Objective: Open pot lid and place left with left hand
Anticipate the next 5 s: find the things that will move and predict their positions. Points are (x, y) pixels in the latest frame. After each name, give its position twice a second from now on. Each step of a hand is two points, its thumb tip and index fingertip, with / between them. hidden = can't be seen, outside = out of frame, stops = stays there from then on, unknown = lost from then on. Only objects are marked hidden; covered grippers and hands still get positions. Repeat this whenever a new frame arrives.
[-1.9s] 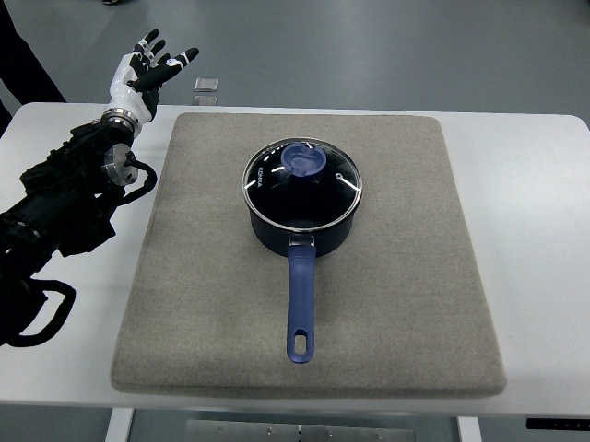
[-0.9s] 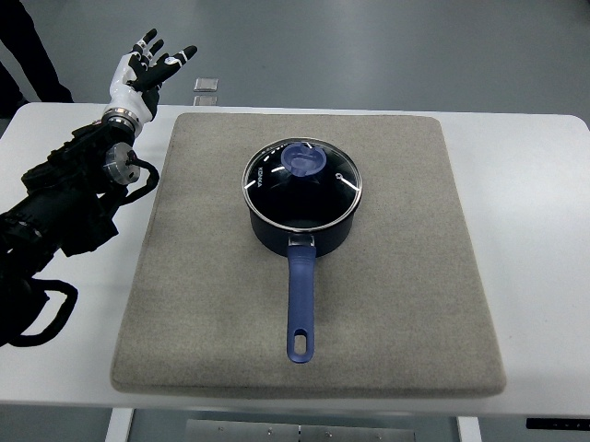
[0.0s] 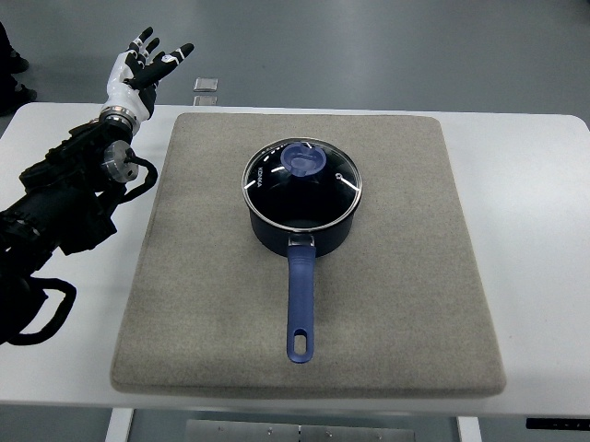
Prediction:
left robot hand: (192, 46)/(150, 29) outside outside outside outside (266, 153)/(353, 107) (246, 160)/(328, 130) (242, 166)/(322, 141) (241, 178)/(319, 160) (266, 156)/(340, 148) (266, 164)/(345, 154)

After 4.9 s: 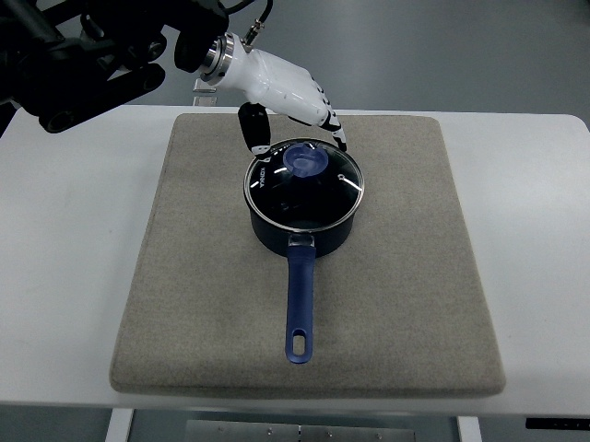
glass pot lid with blue knob: (304, 185) (304, 185) (304, 185) (304, 185) (305, 185) (308, 183) (308, 179) (306, 174) (281, 133) (222, 101) (183, 140)
left robot hand: (266, 160)/(345, 150) (266, 174)/(344, 164) (266, 180)/(343, 169) (269, 181)/(346, 169) (271, 182)/(350, 170) (282, 177)/(341, 167) (287, 171)/(336, 162) (287, 167)/(335, 156) (271, 130)/(301, 120) (213, 98)/(240, 84) (174, 137)/(201, 125)

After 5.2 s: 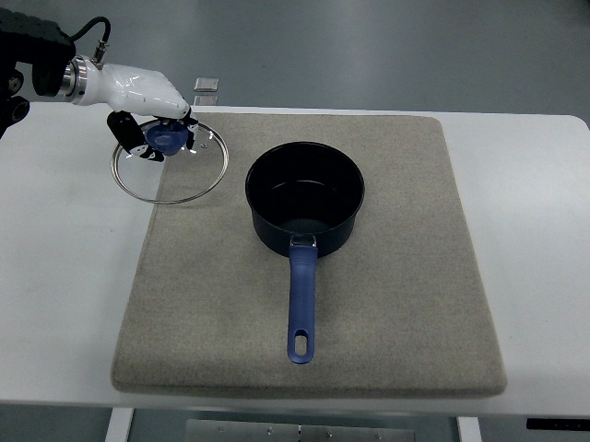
glass pot lid with blue knob: (170, 161) (186, 192) (188, 202) (192, 206) (196, 210) stops
left robot hand: (161, 158)/(189, 148) (177, 190)/(204, 180) (178, 200)/(206, 191) (179, 204)/(217, 188) (179, 207)/(228, 185) (172, 207)/(231, 176) (196, 90)/(188, 52) (215, 29)/(161, 0) (200, 8)/(138, 0) (180, 9)/(137, 0) (167, 12)/(131, 1)

